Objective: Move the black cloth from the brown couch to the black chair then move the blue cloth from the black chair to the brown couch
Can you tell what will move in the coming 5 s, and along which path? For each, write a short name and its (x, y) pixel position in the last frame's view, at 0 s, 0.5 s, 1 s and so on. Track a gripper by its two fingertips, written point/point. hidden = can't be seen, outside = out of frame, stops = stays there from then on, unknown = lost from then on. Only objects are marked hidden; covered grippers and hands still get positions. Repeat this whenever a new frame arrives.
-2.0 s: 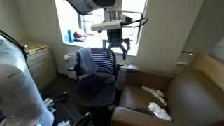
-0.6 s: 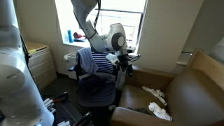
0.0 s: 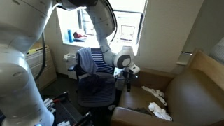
gripper: (129, 91)/(128, 84) (129, 92)/(129, 85) (129, 95)/(132, 89) (128, 96)/(132, 90) (130, 106)/(136, 101) (133, 110)/(140, 106) (135, 121)/(143, 120) (134, 117)/(142, 118) (130, 111)/(138, 111) (123, 115)/(131, 117) (124, 116)/(130, 117)

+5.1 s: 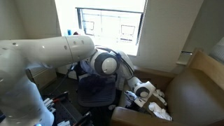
black cloth: (139, 112) (139, 112) (138, 109) (146, 92) (140, 69) (134, 48) (118, 51) (115, 52) (94, 56) (95, 69) (96, 83)
gripper: (124, 116)/(129, 117) (126, 117)/(127, 117) (135, 104)/(135, 104) (148, 79)/(149, 79) (150, 53)/(151, 53) (137, 32)/(137, 32) (124, 35)/(124, 34) (115, 37)/(115, 37) (97, 41)/(97, 41) (97, 47)/(97, 47) (100, 50)/(99, 48)

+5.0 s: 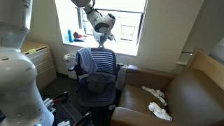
blue cloth: (86, 60) (86, 60) (86, 60) (86, 60) (86, 60) (87, 61) (87, 61) (88, 60) (91, 58) (97, 49) (112, 41)
gripper: (100, 50)/(99, 48) (100, 50)/(99, 48) (90, 60)/(88, 54) (82, 61)/(78, 55) (85, 60)/(81, 54) (81, 58)/(77, 52) (82, 58)/(78, 53) (82, 55)/(81, 54) (88, 51)/(87, 51) (99, 33)/(99, 33) (108, 15)/(107, 15)

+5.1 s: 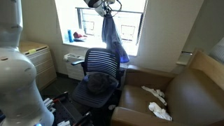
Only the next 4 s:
blue cloth: (114, 40) (117, 36) (149, 35) (148, 40) (163, 49) (167, 62) (162, 61) (164, 80) (139, 100)
gripper: (107, 14)/(107, 14) (121, 11)/(121, 10) outside outside (179, 8)/(178, 8) (177, 19)/(176, 19) (180, 30)/(179, 30) (169, 38)/(169, 38) (173, 37)/(167, 38)

